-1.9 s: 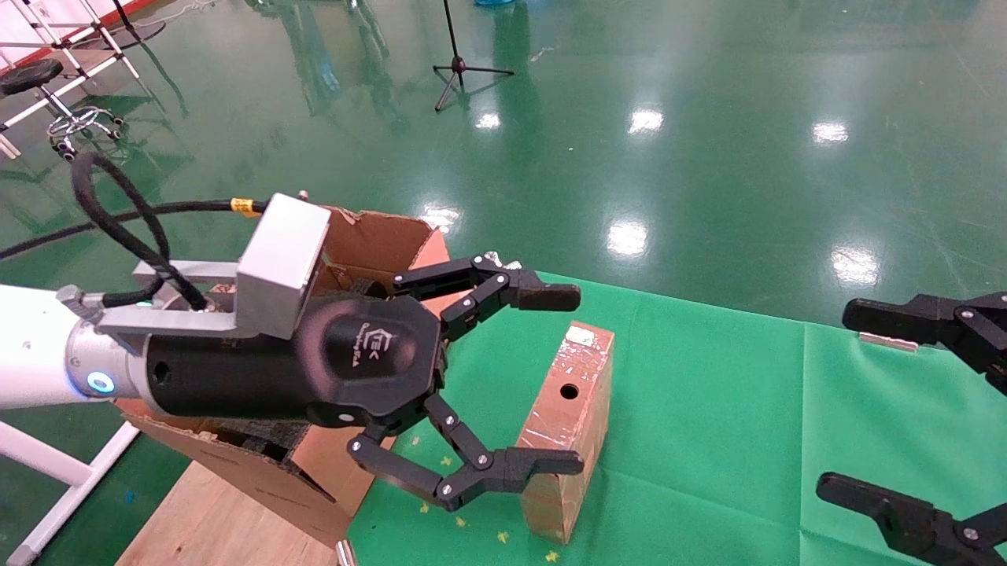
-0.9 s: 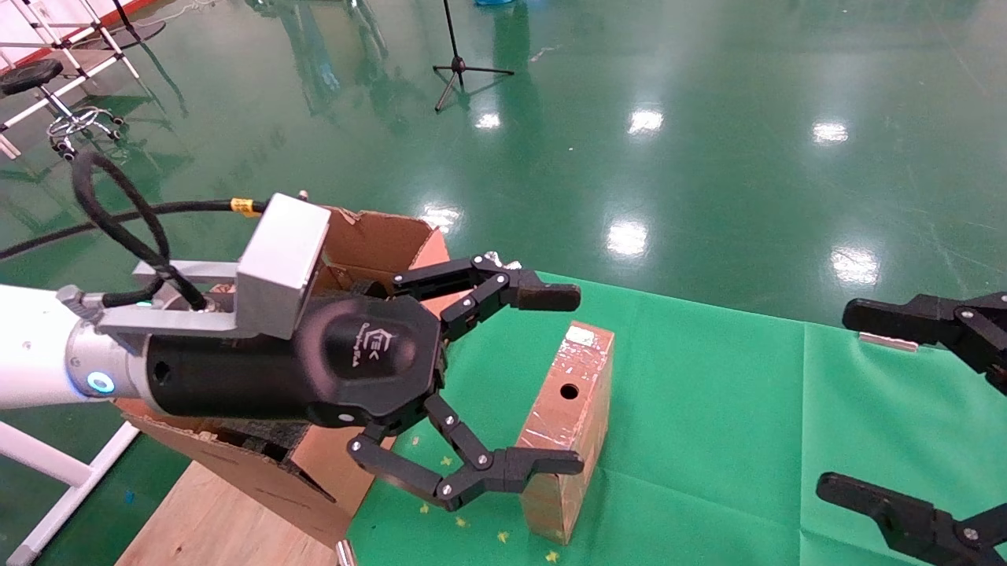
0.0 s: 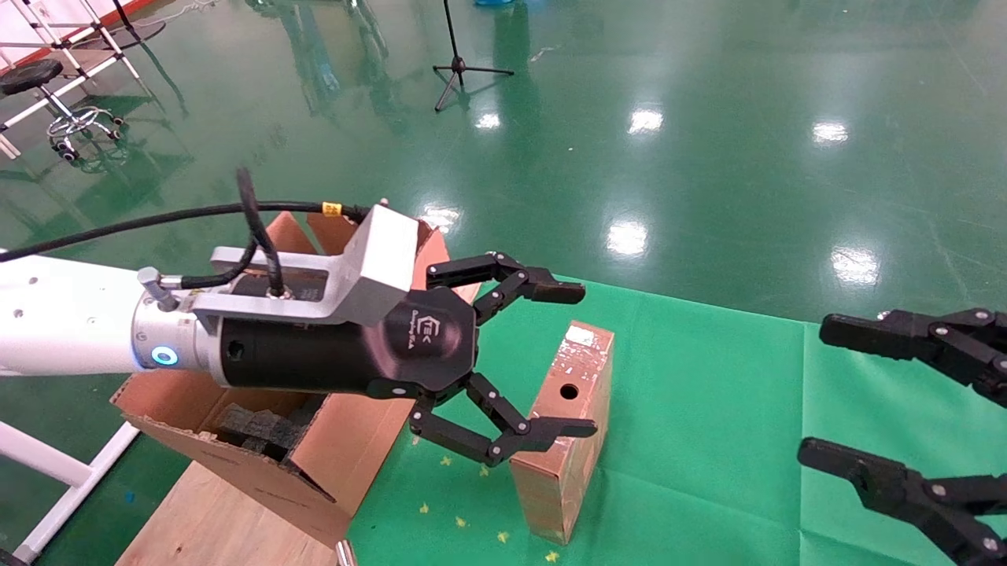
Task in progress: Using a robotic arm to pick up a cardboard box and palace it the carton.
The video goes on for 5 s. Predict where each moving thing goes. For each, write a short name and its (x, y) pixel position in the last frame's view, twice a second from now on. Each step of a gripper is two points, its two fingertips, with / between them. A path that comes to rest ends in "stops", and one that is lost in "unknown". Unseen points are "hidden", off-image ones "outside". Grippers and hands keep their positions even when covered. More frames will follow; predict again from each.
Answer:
small taped cardboard box: (563, 431) (563, 431) (563, 431) (563, 431) (563, 431) (563, 431) (563, 431) (563, 431) (575, 421) (508, 223) (313, 198)
robot's left gripper: (589, 451)/(587, 333) (581, 373)/(567, 284) (603, 360)/(570, 296) (633, 394)/(587, 334) (636, 417)/(587, 357) (633, 438)/(582, 379) (626, 452)/(577, 391) (625, 448)/(581, 393) (627, 426)/(597, 390) (591, 238)/(579, 223) (365, 132)/(356, 122)

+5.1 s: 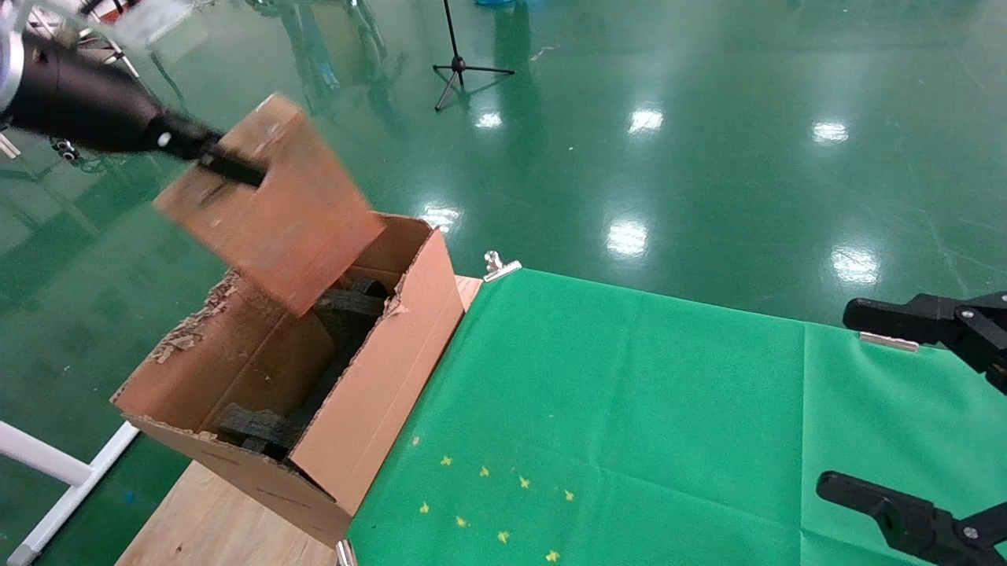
small taped cardboard box: (269, 204) (242, 292) (241, 324) (246, 333) (252, 345) (259, 355) (270, 363) (273, 366) (292, 380) (305, 392) (305, 392)
robot's left gripper: (330, 150)/(321, 141) (265, 251)/(256, 244) (248, 291)/(239, 285) (255, 268)/(246, 263) (261, 288)/(253, 282) (272, 343)/(265, 339) (287, 351)/(281, 347) (291, 354)/(284, 349) (294, 349)/(279, 339) (313, 277)/(281, 261) (313, 236)/(272, 216)

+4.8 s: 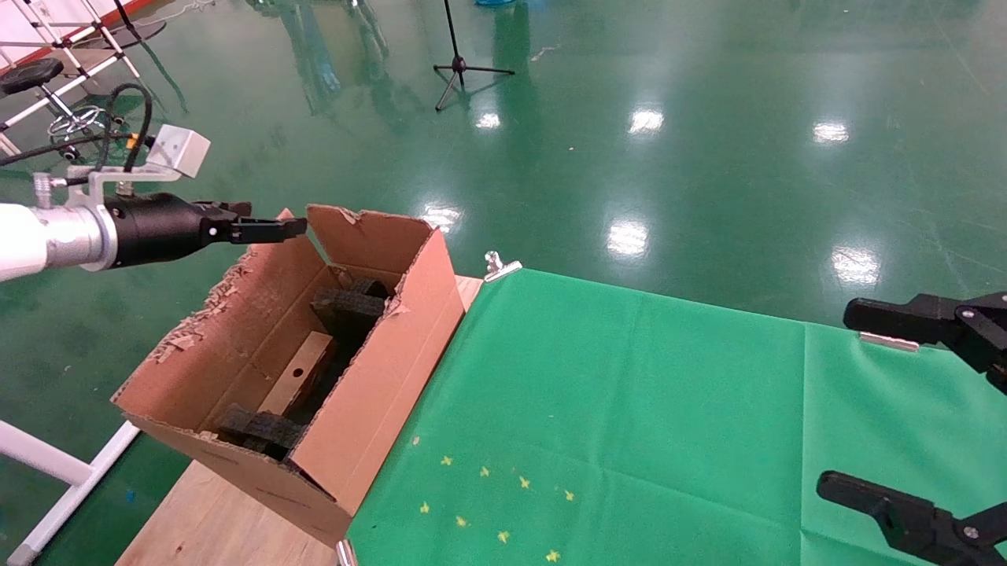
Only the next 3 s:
robot's left gripper: (311, 240)/(272, 221) (342, 239)/(302, 216) (427, 250)/(394, 214) (504, 293)/(480, 234) (560, 399)/(551, 293) (578, 530)/(587, 368) (577, 515)/(584, 359)

